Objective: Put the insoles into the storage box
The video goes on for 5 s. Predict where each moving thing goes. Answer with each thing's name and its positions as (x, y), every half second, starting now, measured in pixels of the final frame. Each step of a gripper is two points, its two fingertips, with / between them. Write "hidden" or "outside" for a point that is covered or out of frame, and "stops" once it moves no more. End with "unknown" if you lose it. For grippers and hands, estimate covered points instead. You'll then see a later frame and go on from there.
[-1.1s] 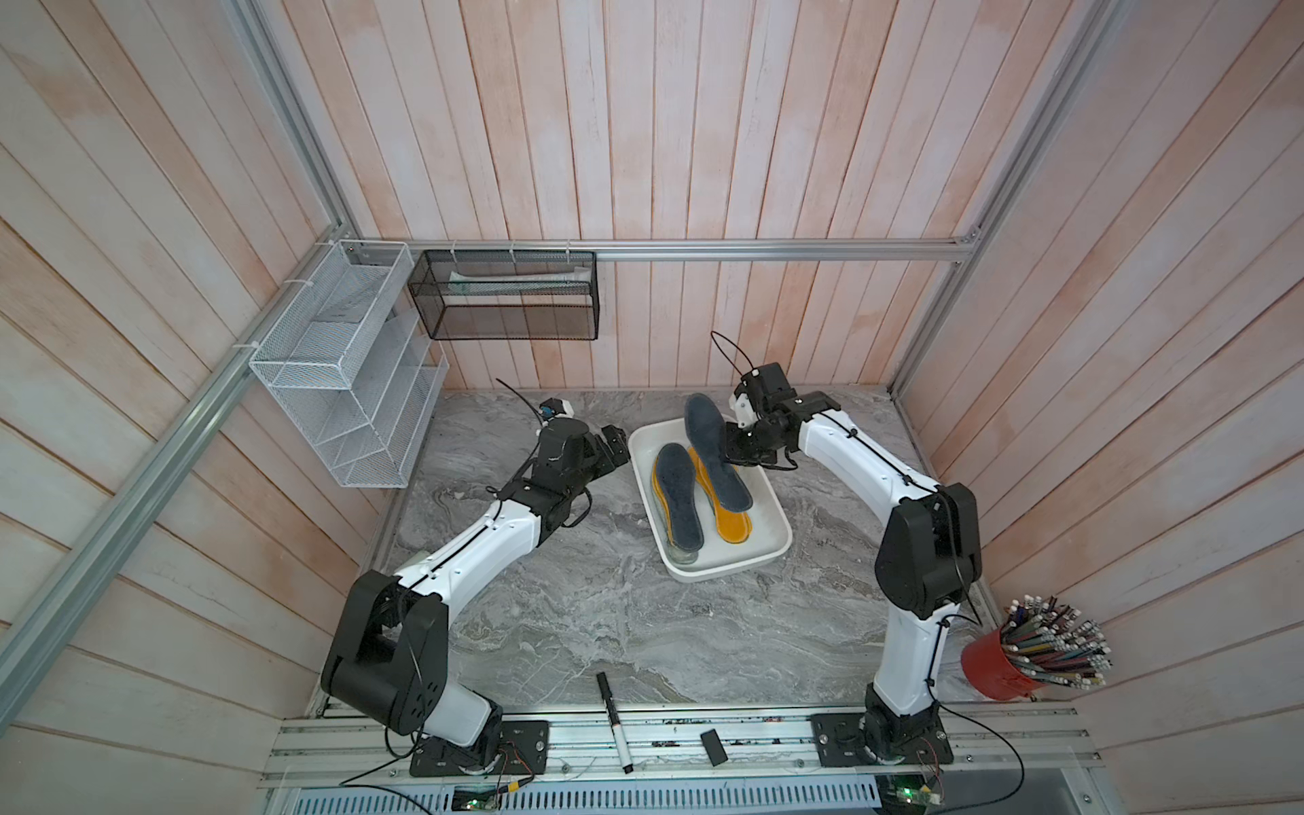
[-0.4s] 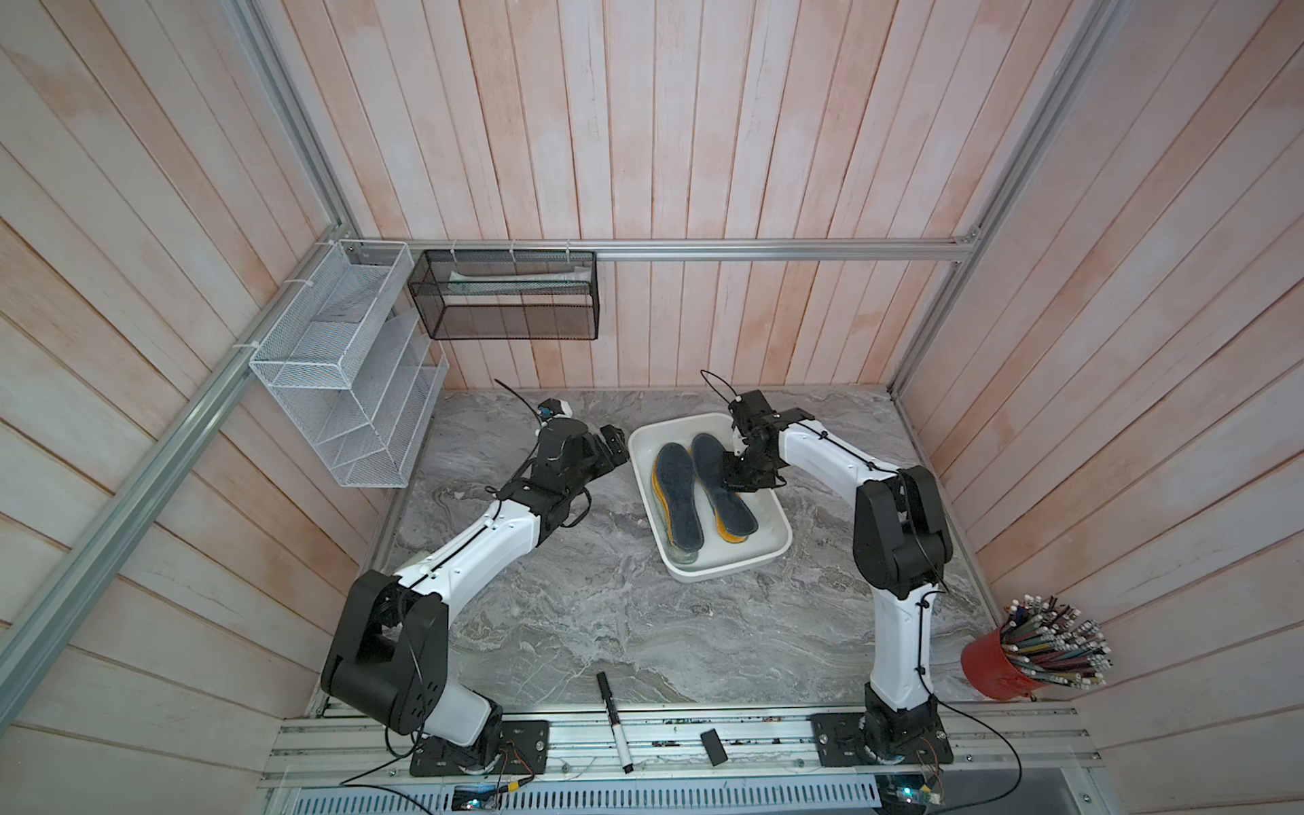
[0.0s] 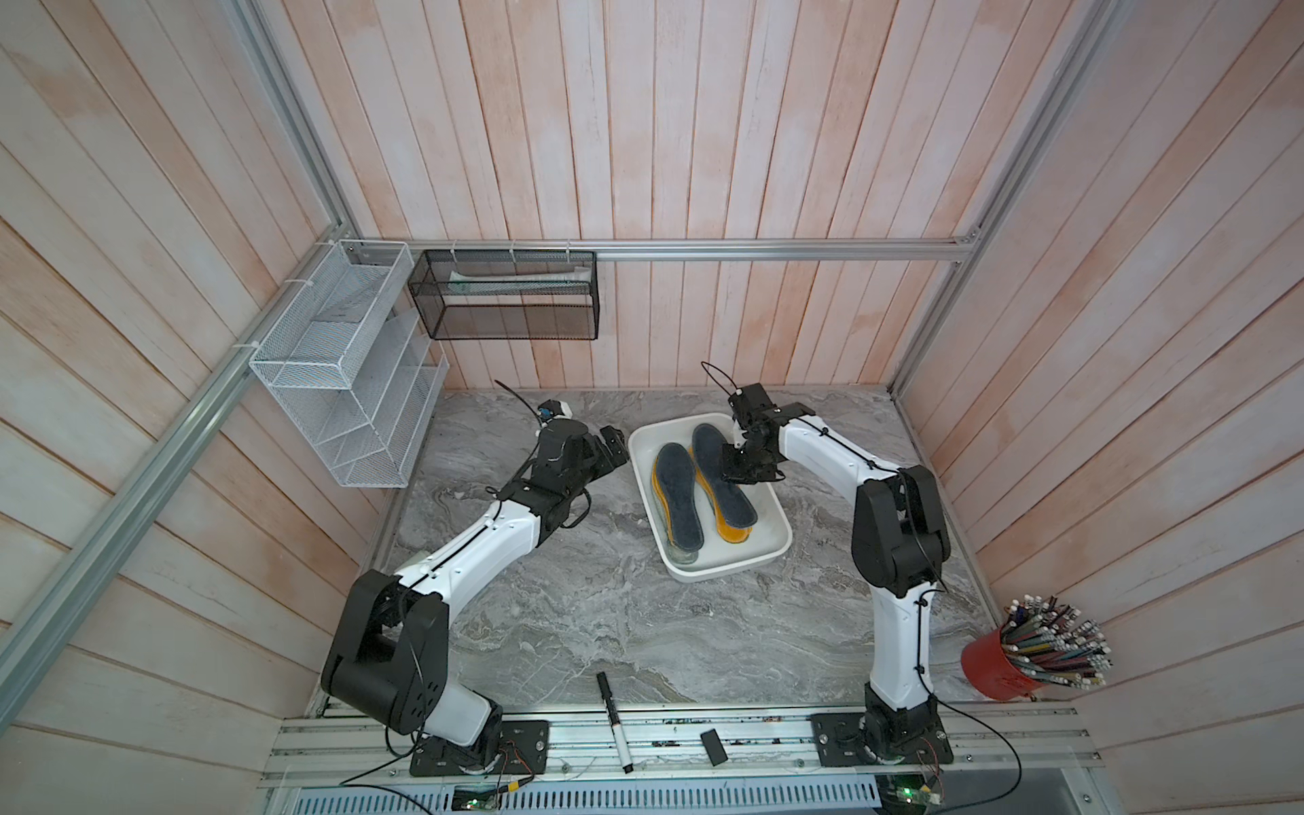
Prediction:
robot's left gripper: (580, 455)/(621, 435) (578, 455)/(618, 434) (577, 455)/(617, 434) (576, 457)/(616, 436) (557, 451)/(600, 431) (528, 450)/(578, 436) (520, 458)/(572, 454) (469, 482)/(521, 469) (455, 502)/(505, 488) (471, 499)/(520, 491) (471, 497)/(520, 490)
robot's right gripper: (730, 480)/(731, 480) (731, 481)/(732, 481) (725, 480)/(734, 481) (719, 478)/(745, 480) (762, 438)/(793, 443) (824, 447)/(858, 454) (856, 492)/(897, 499) (847, 496)/(886, 503) (830, 495)/(878, 499) stops

